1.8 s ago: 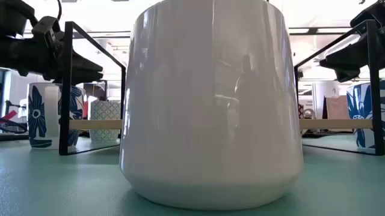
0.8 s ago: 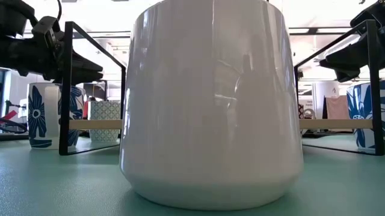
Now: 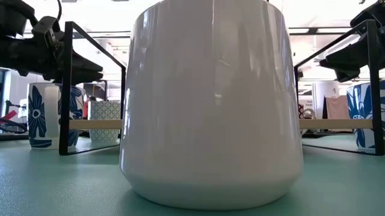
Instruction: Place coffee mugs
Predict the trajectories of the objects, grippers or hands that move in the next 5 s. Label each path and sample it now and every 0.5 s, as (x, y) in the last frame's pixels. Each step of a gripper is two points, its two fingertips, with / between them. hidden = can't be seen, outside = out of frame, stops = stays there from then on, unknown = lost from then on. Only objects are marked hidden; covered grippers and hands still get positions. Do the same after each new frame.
green patterned mug: (105, 121) (105, 121) (105, 121) (105, 121) (105, 121) (105, 121) (105, 121) (105, 121) (105, 121) (106, 118) (111, 107)
robot's left gripper: (103, 74)/(102, 70) (103, 74)/(102, 70) (103, 74)/(102, 70) (104, 75)/(104, 72) (105, 68)/(105, 65) (106, 60)/(106, 56) (106, 64)/(107, 62) (99, 82)/(99, 82) (106, 99)/(106, 99) (104, 111)/(104, 112) (121, 86)/(121, 86)

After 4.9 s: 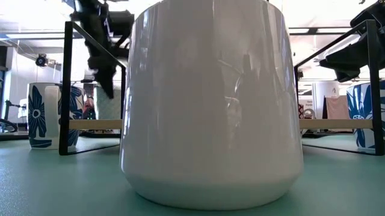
green patterned mug: (111, 107) hidden hidden hidden hidden (131, 93) stops
robot's left gripper: (114, 96)/(114, 96) (135, 70)/(135, 70) (146, 69)/(146, 69) (141, 67)/(141, 66) (135, 79)/(135, 79) (132, 78)/(131, 78) (143, 65)/(142, 62) (179, 64)/(177, 63) (198, 84)/(198, 85) (206, 101)/(206, 102) (205, 107)/(205, 107)

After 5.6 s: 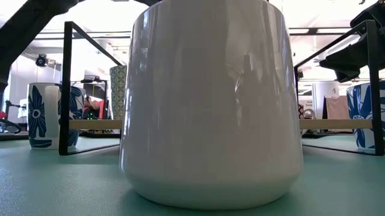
robot's left gripper: (203, 90)/(203, 90) (202, 70)/(202, 70) (202, 64)/(202, 64) (205, 69)/(205, 67) (177, 69)/(174, 67) (184, 72)/(180, 70) (189, 75)/(189, 75) (206, 67)/(206, 67) (210, 69)/(211, 68) (211, 71)/(214, 66) (190, 61)/(186, 56)

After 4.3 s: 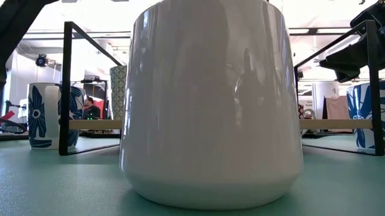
robot's left gripper: (213, 69)/(215, 68) (195, 63)/(195, 57) (185, 74)/(180, 70) (184, 77)/(184, 77) (180, 71)/(180, 71) (176, 68)/(175, 67) (175, 76)/(175, 75) (176, 76)/(175, 76) (176, 76)/(175, 73) (178, 73)/(176, 69) (185, 57)/(184, 53)

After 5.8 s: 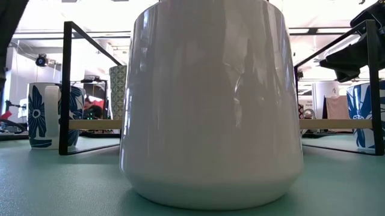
robot's left gripper: (193, 41)/(193, 39) (191, 42)/(191, 41) (187, 37)/(188, 36) (188, 38)/(188, 36) (188, 38)/(188, 36) (188, 37)/(189, 35) (188, 37)/(189, 35) (187, 40)/(188, 38) (185, 44)/(186, 42) (181, 50)/(181, 49) (181, 51)/(181, 50)
robot's right gripper: (329, 72)/(324, 75) (329, 72)/(324, 75) (325, 58)/(320, 61) (320, 59)/(317, 62) (313, 66)/(314, 68) (312, 54)/(314, 57) (305, 57)/(308, 59) (286, 54)/(291, 58) (289, 73)/(297, 77) (278, 89)/(286, 92) (271, 103)/(278, 104)

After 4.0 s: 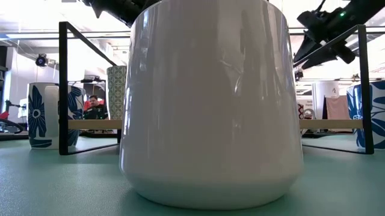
robot's left gripper: (185, 44)/(186, 42) (181, 50)/(181, 49) (181, 51)/(181, 50) stops
robot's right gripper: (289, 73)/(297, 77) (278, 89)/(286, 92) (271, 103)/(278, 104) (270, 118)/(276, 118) (278, 115)/(278, 115) (264, 93)/(264, 93) (251, 83)/(251, 83) (269, 78)/(268, 78) (276, 90)/(275, 91) (279, 90)/(279, 91) (280, 89)/(279, 89)

